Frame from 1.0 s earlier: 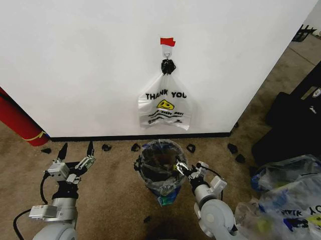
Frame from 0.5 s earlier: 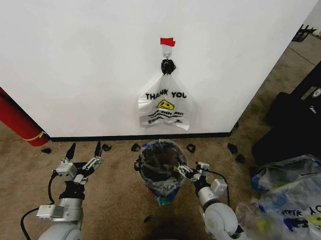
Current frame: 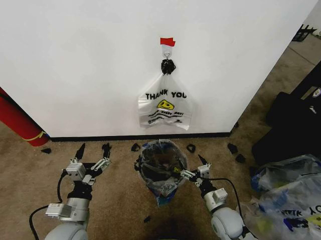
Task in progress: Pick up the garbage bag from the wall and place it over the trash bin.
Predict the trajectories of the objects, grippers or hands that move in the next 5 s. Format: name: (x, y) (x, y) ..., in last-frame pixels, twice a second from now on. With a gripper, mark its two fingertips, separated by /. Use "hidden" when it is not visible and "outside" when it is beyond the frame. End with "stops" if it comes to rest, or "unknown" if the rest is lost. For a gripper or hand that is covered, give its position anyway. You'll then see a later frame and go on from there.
robot's left gripper: (84, 144)/(106, 143) (112, 152)/(134, 155) (155, 161)/(174, 169) (161, 165)/(179, 171) (171, 169)/(190, 175) (171, 170)/(188, 176) (171, 173)/(188, 179) (169, 173)/(186, 179) (168, 166)/(186, 173) (131, 136)/(151, 137) (73, 126)/(98, 124)
robot's right gripper: (197, 156)/(180, 161) (195, 158)/(182, 154) (196, 160)/(183, 156) (195, 160)/(182, 155) (195, 160)/(182, 155) (195, 159)/(182, 154) (195, 159)/(182, 153) (193, 158)/(182, 151) (195, 153)/(182, 149) (218, 141)/(200, 138) (247, 141)/(221, 141)

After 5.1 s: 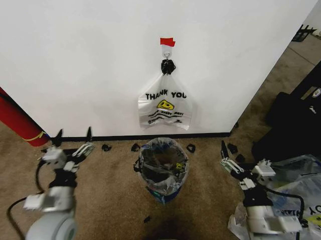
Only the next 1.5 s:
robot's left gripper: (64, 129)/(90, 127) (60, 142)/(87, 140) (64, 143)/(91, 141) (65, 145)/(93, 143)
robot's right gripper: (251, 142)/(224, 142) (255, 148)/(226, 148) stops

